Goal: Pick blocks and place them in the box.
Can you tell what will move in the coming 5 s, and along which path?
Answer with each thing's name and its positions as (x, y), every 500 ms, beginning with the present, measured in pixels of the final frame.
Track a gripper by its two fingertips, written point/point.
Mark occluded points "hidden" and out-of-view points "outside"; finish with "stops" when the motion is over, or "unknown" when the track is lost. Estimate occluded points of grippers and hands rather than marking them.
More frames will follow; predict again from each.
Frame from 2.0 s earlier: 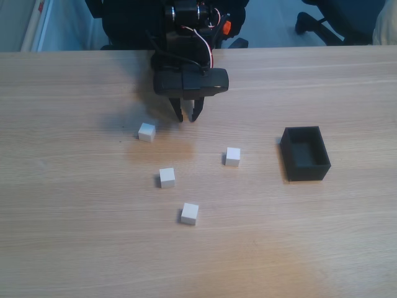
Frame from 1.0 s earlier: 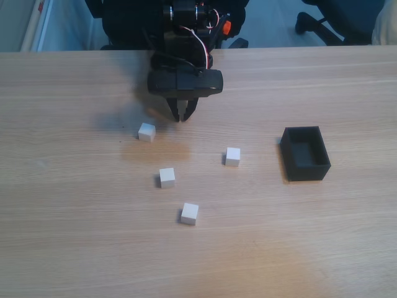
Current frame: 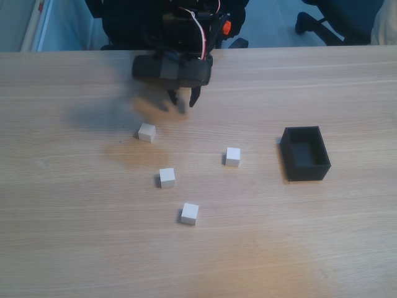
white cube: (147, 133) (147, 133) (147, 133) (147, 133) (147, 133) (147, 133) hidden (222, 115) (262, 115) (305, 116) (315, 133)
gripper: (180, 107)/(188, 108) (165, 107)/(181, 112) (154, 114)/(173, 120) (143, 122)/(163, 129) (139, 131)/(159, 138) (139, 135)/(157, 142) (144, 132)/(150, 135) (183, 128)/(190, 129) (256, 120)/(264, 118) (302, 122)/(309, 119) (320, 126)/(330, 121)

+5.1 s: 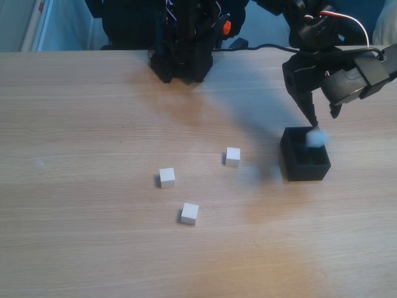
white cube: (316, 138) (304, 162) stops
white cube: (233, 157) (233, 157) (233, 157) (233, 157) (233, 157) (233, 157) (232, 158) (284, 132) (308, 126) (301, 150) (301, 150)
gripper: (319, 127)/(332, 121) (276, 128)/(276, 128) (220, 129)/(231, 128) (223, 141)/(241, 140) (226, 152)/(244, 151) (228, 160)/(245, 160) (229, 163)/(236, 163) (282, 137)/(290, 135) (305, 127)/(314, 123) (311, 134)/(324, 129) (229, 141)/(233, 140)

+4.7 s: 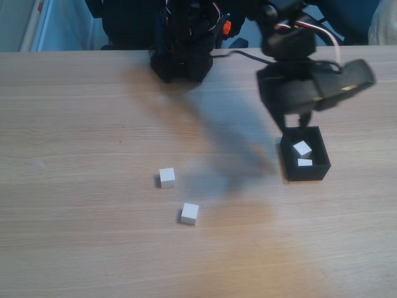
white cube: (167, 178) (167, 178) (167, 178) (167, 178) (168, 179) (168, 181) (167, 181) (164, 180) (217, 148) (280, 126) (299, 132)
gripper: (291, 139)/(296, 137) (197, 134)/(197, 134) (170, 142)/(175, 142) (165, 163)/(182, 165) (161, 176)/(179, 178) (158, 184)/(175, 186) (158, 185)/(172, 187) (158, 183)/(166, 184) (218, 149)/(226, 148) (280, 124)/(287, 121) (307, 129)/(315, 125)

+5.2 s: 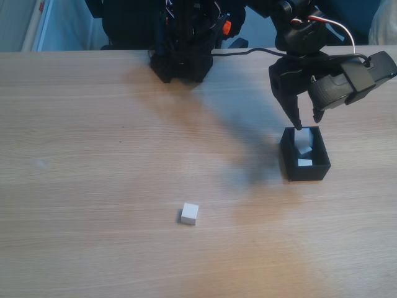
white cube: (303, 138) (310, 153) stops
white cube: (190, 214) (190, 214) (190, 214) (190, 214) (190, 214) (190, 214) (190, 214) (186, 214) (225, 181) (263, 149) (295, 123)
gripper: (304, 129)/(315, 125) (263, 136)/(266, 135) (194, 148)/(207, 148) (192, 176)/(209, 177) (189, 191)/(205, 193) (186, 202)/(203, 204) (185, 216)/(202, 218) (182, 221)/(189, 222) (199, 194)/(206, 194) (264, 144)/(271, 142) (292, 133)/(298, 130)

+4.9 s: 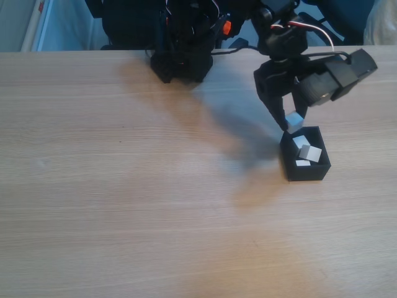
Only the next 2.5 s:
white cube: (294, 122) (297, 127) (300, 131) (303, 136) stops
gripper: (290, 130)/(296, 127) (300, 137)/(307, 134) (297, 134)/(308, 130) (286, 121)/(287, 121) (219, 116)/(219, 116) (189, 118)/(189, 118)

